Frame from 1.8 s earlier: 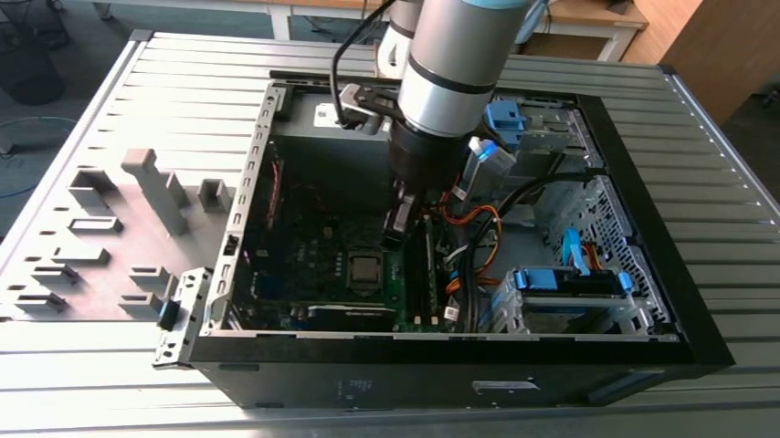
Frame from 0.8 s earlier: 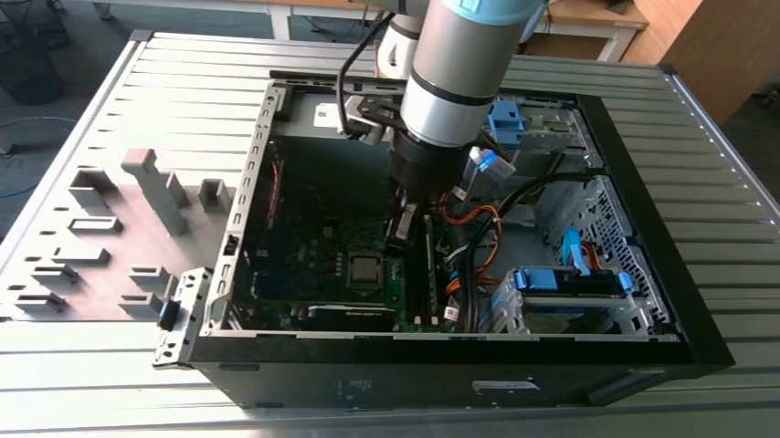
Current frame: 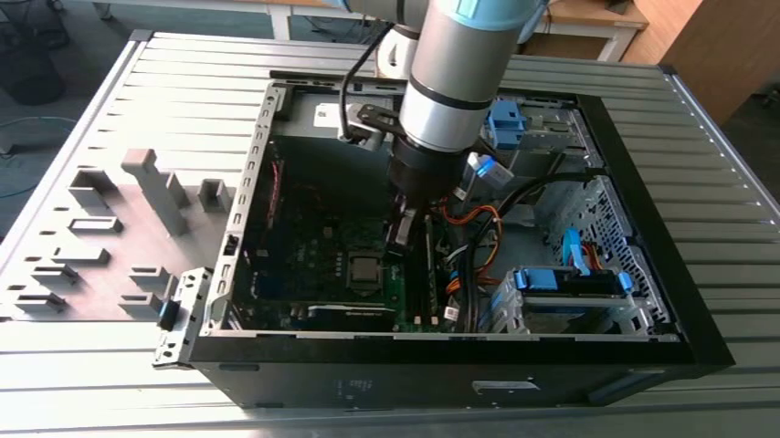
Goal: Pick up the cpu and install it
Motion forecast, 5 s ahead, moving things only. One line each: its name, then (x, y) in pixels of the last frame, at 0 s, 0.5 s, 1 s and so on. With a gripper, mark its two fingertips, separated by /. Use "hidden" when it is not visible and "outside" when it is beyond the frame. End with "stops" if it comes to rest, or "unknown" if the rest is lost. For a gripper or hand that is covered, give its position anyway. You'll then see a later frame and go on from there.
gripper: (394, 260)/(394, 261) (394, 266)/(394, 266) (394, 269)/(394, 269) (392, 269)/(392, 270) (390, 271)/(390, 271) (389, 273)/(389, 273) (388, 276)/(388, 276) (387, 279)/(387, 280) (387, 281)/(387, 282) stops

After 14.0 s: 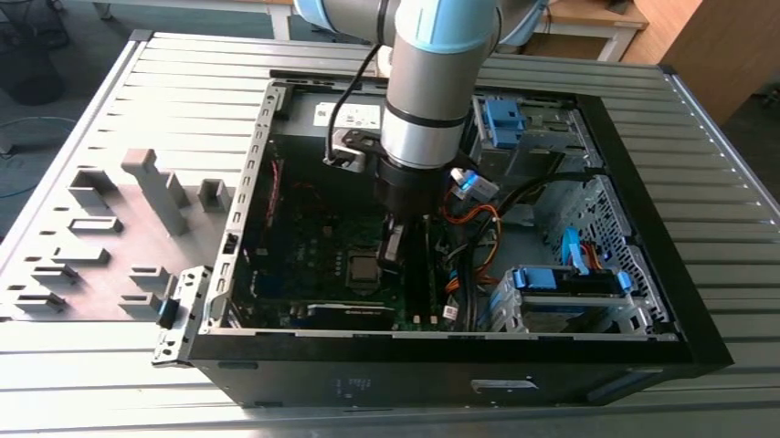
gripper: (393, 277)/(393, 277) (396, 278)/(396, 278) (393, 279)/(393, 280) (394, 284)/(394, 284) (395, 285)/(395, 285) (393, 283)/(393, 283) (394, 278)/(393, 278) (395, 272)/(394, 272) (396, 263)/(396, 263) (397, 254)/(397, 254) (395, 245)/(395, 245)

